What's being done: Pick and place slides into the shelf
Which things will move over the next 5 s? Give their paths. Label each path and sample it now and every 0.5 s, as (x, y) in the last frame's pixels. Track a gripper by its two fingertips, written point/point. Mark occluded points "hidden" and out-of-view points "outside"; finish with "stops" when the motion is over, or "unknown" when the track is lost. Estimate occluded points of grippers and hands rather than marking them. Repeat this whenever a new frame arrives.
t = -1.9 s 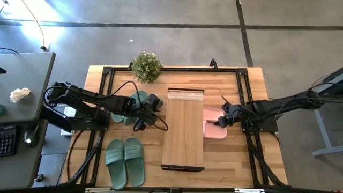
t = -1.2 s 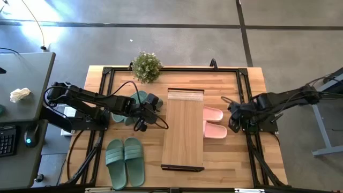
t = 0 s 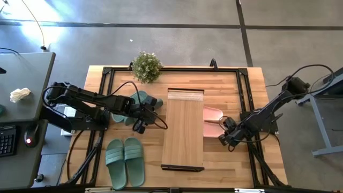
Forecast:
pink slide: (205, 129) (199, 127) (193, 126) stops
pink slide: (203, 114) (203, 114) (203, 114) (203, 114) (203, 114) (203, 114) (203, 114) (203, 114) (200, 113) (192, 112) (186, 111)
robot's right gripper: (224, 136)/(224, 136) (217, 132)/(217, 132) (214, 131)/(214, 131) (217, 130)/(217, 130) (228, 120)/(228, 120) (226, 115)/(226, 115) (227, 113)/(227, 113) (224, 116)/(224, 116) (221, 115)/(221, 115) (213, 114)/(213, 114) (207, 113)/(207, 113)

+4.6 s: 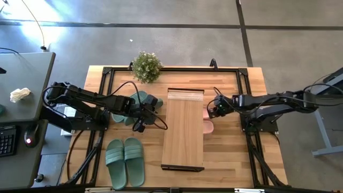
pink slide: (193, 126) (193, 126) (193, 126) (193, 126) (193, 126) (193, 126) (187, 126) (184, 126) stops
robot's left gripper: (157, 113)/(156, 117) (157, 113)/(155, 117) (156, 114)/(154, 118) (149, 122)/(147, 126) (156, 127)/(154, 131) (158, 127)/(156, 131) (159, 129)/(157, 133) (162, 128)/(160, 132) (162, 127)/(161, 131) (162, 123)/(161, 127) (159, 121)/(158, 125)
robot's right gripper: (212, 113)/(212, 113) (206, 113)/(206, 113) (209, 113)/(209, 113) (220, 120)/(220, 120) (216, 126)/(216, 126) (212, 128)/(212, 128) (207, 130)/(207, 130) (205, 128)/(205, 128) (205, 126)/(205, 126) (205, 126)/(205, 126) (207, 129)/(207, 129)

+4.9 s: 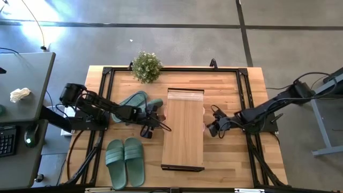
robot's left gripper: (159, 121)/(159, 125) (159, 122)/(158, 126) (160, 123)/(159, 127) (161, 122)/(160, 126) (162, 119)/(162, 123) (161, 117)/(161, 121) (157, 115)/(157, 119) (154, 111)/(154, 115) (136, 119)/(137, 123) (133, 119)/(135, 122) (137, 117)/(139, 120)
robot's right gripper: (207, 127)/(207, 127) (207, 134)/(207, 134) (204, 134)/(204, 134) (202, 132)/(202, 132) (202, 133)/(202, 133) (202, 132)/(202, 132) (203, 134)/(203, 134) stops

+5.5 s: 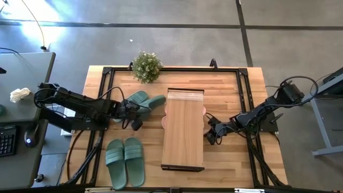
teal green slide: (146, 108) (146, 101) (140, 85) (142, 79) (155, 86) (175, 93) stops
robot's left gripper: (141, 115)/(141, 116) (141, 108)/(141, 109) (132, 95)/(132, 95) (128, 87)/(128, 87) (140, 100)/(140, 100) (159, 103)/(159, 103) (161, 102)/(161, 102) (161, 98)/(161, 98) stops
robot's right gripper: (204, 136)/(204, 136) (205, 136)/(205, 136) (209, 131)/(209, 131) (218, 109)/(218, 109) (240, 74)/(240, 73) (217, 82)/(219, 78) (210, 91)/(210, 86) (205, 91)/(206, 85) (206, 91)/(207, 85) (203, 93)/(204, 87) (200, 92)/(201, 87)

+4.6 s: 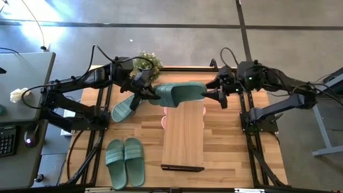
teal green slide: (177, 94) (177, 94) (178, 92) (184, 89) (195, 86) (218, 99) (231, 121) (232, 137) (220, 139) (208, 142) (197, 143)
robot's left gripper: (161, 98)/(161, 98) (161, 98)/(161, 98) (161, 97)/(160, 100) (160, 92)/(158, 99) (149, 82)/(148, 90) (148, 82)/(147, 90) (148, 82)/(147, 90) (148, 82)/(147, 90) (151, 84)/(150, 91) stops
robot's right gripper: (201, 94)/(202, 87) (200, 92)/(201, 87) (199, 88)/(200, 87) (201, 86)/(201, 85) (214, 83)/(214, 82) (243, 94)/(244, 94) (250, 110)/(251, 110) (248, 125)/(249, 124) (234, 130)/(235, 130) (222, 137)/(223, 137) (212, 143)/(213, 143)

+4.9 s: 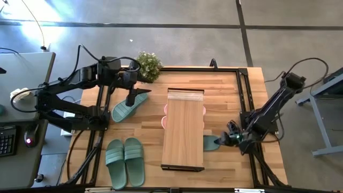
teal green slide: (199, 143) (190, 143) (189, 143) (189, 144) (188, 143) (186, 142) stops
robot's left gripper: (153, 83)/(152, 90) (153, 83)/(152, 90) (147, 91)/(145, 97) (148, 117)/(146, 122) (155, 120)/(154, 125) (160, 120)/(160, 125) stops
robot's right gripper: (214, 142)/(215, 142) (206, 143)/(207, 143) (206, 145)/(207, 145) (207, 149)/(208, 149) (205, 144)/(205, 144) (204, 142)/(205, 142) (203, 141)/(204, 142) (202, 140)/(203, 141) (202, 139)/(205, 141) (204, 139)/(208, 140) (220, 138)/(224, 137)

